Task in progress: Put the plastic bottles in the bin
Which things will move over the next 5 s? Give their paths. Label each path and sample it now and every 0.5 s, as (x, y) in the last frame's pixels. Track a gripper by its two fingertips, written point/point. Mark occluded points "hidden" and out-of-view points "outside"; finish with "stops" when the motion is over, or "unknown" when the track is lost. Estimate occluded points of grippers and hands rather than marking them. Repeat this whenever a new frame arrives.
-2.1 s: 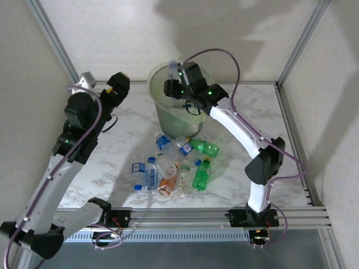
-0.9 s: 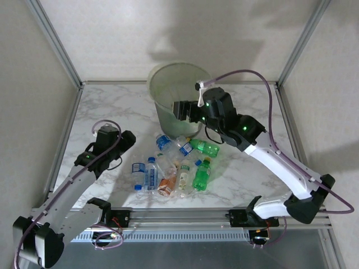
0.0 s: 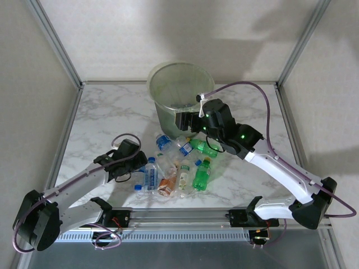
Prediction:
clear bottle with dark blue label and blue cap: (138, 172) (138, 174) (137, 171) (148, 149) (158, 126) (160, 122) (162, 123) (163, 122) (172, 107) (184, 82) (184, 82)
robot's left gripper: (128, 166)/(142, 159) (129, 171)/(142, 165) (131, 167)/(141, 163) (150, 120)/(160, 120) (159, 112)/(168, 113) (164, 113)/(171, 117) (168, 116)/(175, 121) (169, 112)/(177, 120) (165, 106)/(178, 115) (138, 105)/(154, 105) (126, 122)/(140, 114)
robot's right gripper: (179, 116)/(197, 114) (178, 115)/(196, 113) (178, 115)/(197, 114) (171, 110)/(188, 109) (168, 113)/(185, 111) (163, 108)/(179, 105) (158, 110)/(173, 108) (158, 107)/(168, 105) (169, 93)/(178, 94) (192, 54)/(202, 58) (186, 60)/(195, 65)

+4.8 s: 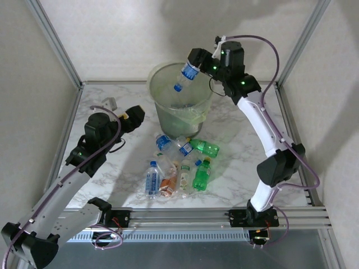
clear bottle with dark blue label and blue cap: (188, 73) (177, 97) (179, 102) (176, 98) stops
green bottle with yellow cap: (202, 175) (202, 175) (202, 175) (202, 175) (202, 175) (202, 175) (203, 176) (205, 176) (209, 166) (214, 151) (214, 109)
robot's left gripper: (126, 115)/(140, 107) (127, 129)/(141, 121) (128, 134)/(141, 127) (129, 134)/(141, 127) (129, 134)/(140, 126) (131, 135)/(141, 127) (133, 137)/(143, 129) stops
robot's right gripper: (191, 55)/(200, 60) (182, 62)/(193, 70) (188, 64)/(202, 71) (213, 123)/(228, 128) (201, 159)/(219, 166) (198, 166)/(215, 172) (198, 170)/(215, 176) (200, 172)/(214, 176) (203, 166)/(214, 170) (208, 145)/(220, 149) (209, 104)/(224, 108)

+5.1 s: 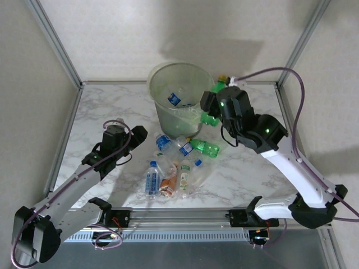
green bottle with yellow cap: (214, 103) (198, 66) hidden (190, 103) stops
clear bottle with green neck band: (166, 165) (166, 165) (166, 165) (166, 165) (166, 165) (166, 165) (166, 165) (165, 165) (165, 161) (165, 157) (168, 141)
robot's left gripper: (134, 138)/(144, 130) (133, 138)/(143, 130) (132, 138)/(142, 130) (132, 138)/(142, 130) (132, 139)/(142, 130) (132, 138)/(142, 130) (132, 138)/(142, 130) (132, 139)/(142, 131) (132, 140)/(142, 132) (133, 139)/(142, 131) (129, 125)/(139, 115)
robot's right gripper: (208, 95)/(223, 99) (193, 61)/(210, 62) (190, 65)/(205, 64) (189, 66)/(206, 65) (174, 98)/(196, 93) (161, 160)/(180, 151) (157, 170)/(176, 162) (159, 173)/(176, 166) (162, 171)/(175, 166) (162, 169)/(174, 164) (164, 159)/(175, 155)

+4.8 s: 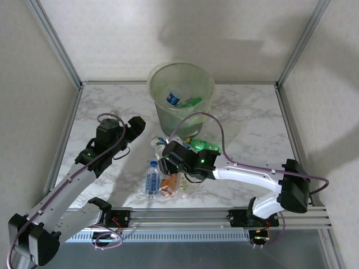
clear bottle with green neck band: (164, 155) (174, 120) (183, 85) (187, 68) (182, 75) (176, 85) hidden hidden hidden hidden hidden
robot's left gripper: (132, 129)/(142, 120) (126, 126)/(137, 115) (128, 133)/(139, 123) (130, 137)/(140, 127) (130, 139)/(140, 130) (130, 139)/(140, 130) (130, 139)/(140, 130) (130, 143)/(141, 134) (142, 155)/(154, 148) (145, 169)/(159, 167) (145, 176)/(160, 174)
robot's right gripper: (163, 163)/(174, 159) (164, 148)/(176, 144) (178, 103)/(192, 100) (185, 78)/(198, 77) (181, 83)/(192, 82) (174, 91)/(185, 91) (169, 94)/(186, 93) (170, 91)/(188, 90) (168, 99)/(188, 96) (177, 109)/(197, 108) (178, 108)/(198, 107)

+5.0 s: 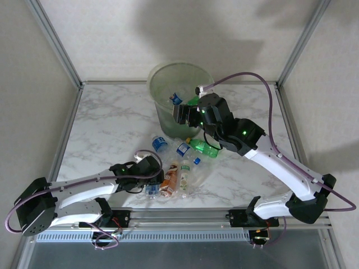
water bottle with long blue label: (152, 181) (151, 168) (151, 154) (150, 141) (166, 94) (189, 78) (192, 89) (187, 94) (185, 98) stops
robot's left gripper: (145, 176)/(160, 175) (145, 179)/(158, 178) (144, 176)/(156, 175) (145, 139)/(159, 138) (159, 84)/(173, 79) (177, 72)/(187, 65) (180, 81)/(192, 71) (177, 73)/(190, 63) (138, 101)/(153, 93) (137, 128)/(151, 122) (139, 130)/(152, 124)
robot's right gripper: (178, 108)/(198, 107) (179, 110)/(198, 109) (182, 108)/(202, 109) (189, 105)/(208, 106) (204, 101)/(223, 105) (214, 107)/(232, 112) (216, 110)/(234, 114) (217, 115)/(236, 120) (214, 135)/(231, 142) (191, 161)/(210, 165) (180, 178)/(198, 180)

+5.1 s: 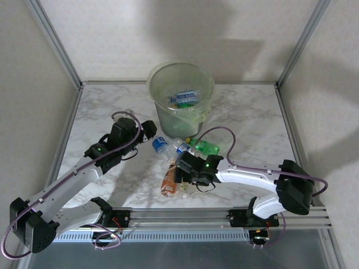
clear tea bottle with white and green label: (184, 179) (185, 179) (187, 180) (185, 179) (182, 168) (178, 162) (175, 155) (173, 153) (167, 140) (171, 88) (175, 82)
robot's left gripper: (139, 131)/(152, 124) (139, 132)/(152, 125) (139, 132)/(152, 125) (139, 132)/(152, 125) (142, 126)/(155, 120) (152, 129)/(164, 125) (159, 131)/(169, 129) (164, 134)/(170, 133) (158, 120)/(163, 118) (151, 64)/(154, 59) (159, 68)/(163, 62)
robot's right gripper: (178, 178)/(197, 180) (178, 179)/(194, 180) (181, 181)/(194, 182) (179, 181)/(190, 181) (174, 171)/(184, 170) (170, 163)/(180, 160) (169, 160)/(179, 156) (165, 158)/(175, 154) (166, 149)/(185, 143) (200, 132)/(221, 136) (202, 138)/(222, 142)

